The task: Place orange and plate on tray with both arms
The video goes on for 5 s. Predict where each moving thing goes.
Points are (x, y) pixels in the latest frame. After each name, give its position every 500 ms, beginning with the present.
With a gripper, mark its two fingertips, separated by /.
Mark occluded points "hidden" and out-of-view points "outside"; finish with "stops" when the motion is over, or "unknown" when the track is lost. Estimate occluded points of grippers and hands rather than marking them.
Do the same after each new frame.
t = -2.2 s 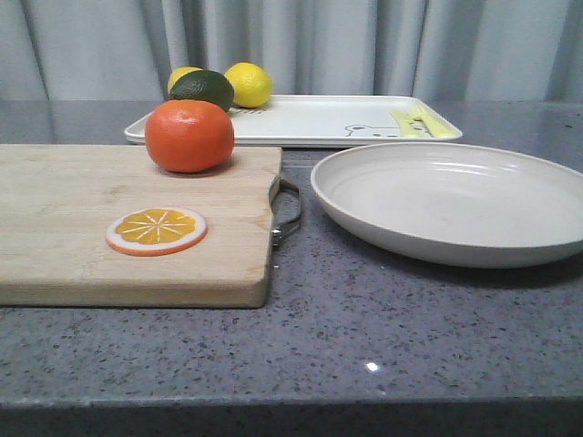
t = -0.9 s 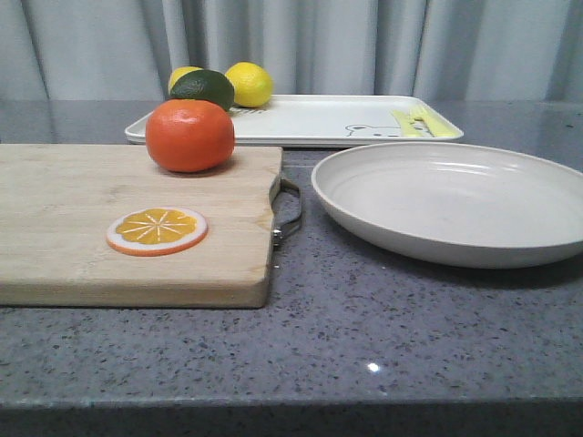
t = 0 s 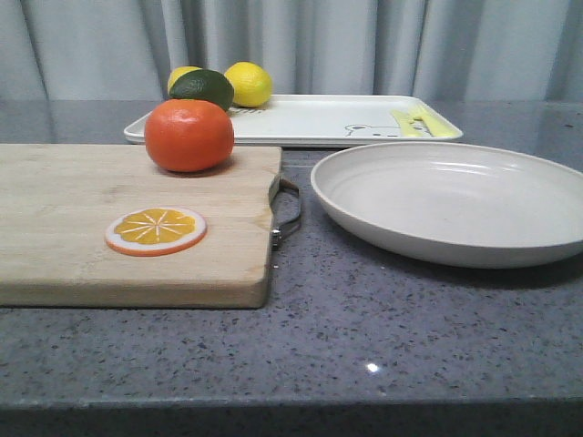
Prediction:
whole orange: (189, 136) (189, 136) (189, 136) (189, 136) (189, 136) (189, 136) (189, 136) (187, 136) (182, 135) (229, 104) (360, 119)
robot's left gripper: outside outside outside outside outside (39, 8)/outside (137, 54)/(198, 31) (166, 105)/(225, 85) (173, 126)/(228, 108) (204, 112)/(253, 95) (372, 85)/(433, 66)

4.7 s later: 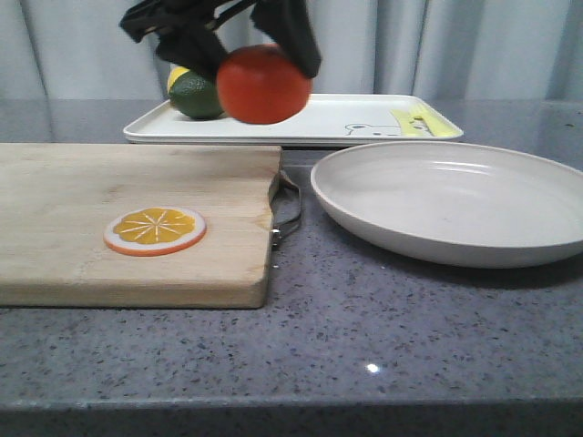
whole orange: (263, 85) (424, 142) (429, 175) (420, 175) (414, 172) stops
robot's left gripper: (266, 71)/(319, 52) (420, 125)/(486, 110) (427, 156)/(494, 146) (416, 156)/(485, 150) (425, 119)/(503, 109) (412, 90)/(487, 76) outside outside outside outside outside
robot's right gripper: outside outside outside outside outside outside outside outside outside outside (563, 167)/outside

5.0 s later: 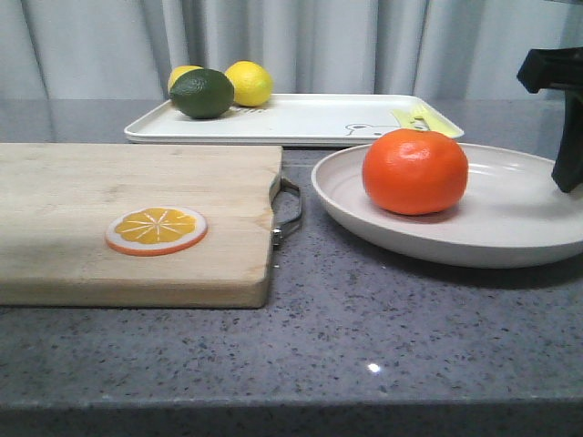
whole orange: (414, 172) (414, 172) (393, 104) (357, 43) (305, 39) (291, 60) (291, 76) (292, 86) (288, 92) (284, 97) (284, 97)
round white plate: (457, 203) (456, 204) (437, 131) (397, 66) (334, 60) (316, 76) (314, 90) (312, 100) (311, 106) (309, 111) (309, 111)
robot's right gripper: (563, 167)/outside (571, 171)/(576, 171) (559, 156)/(563, 157) (505, 39)/(509, 41) (420, 43)/(423, 44) (396, 60)/(398, 62) (391, 73)/(394, 74) (389, 93)/(391, 94) (384, 90)/(394, 94) (395, 56)/(404, 59) (426, 8)/(426, 8)

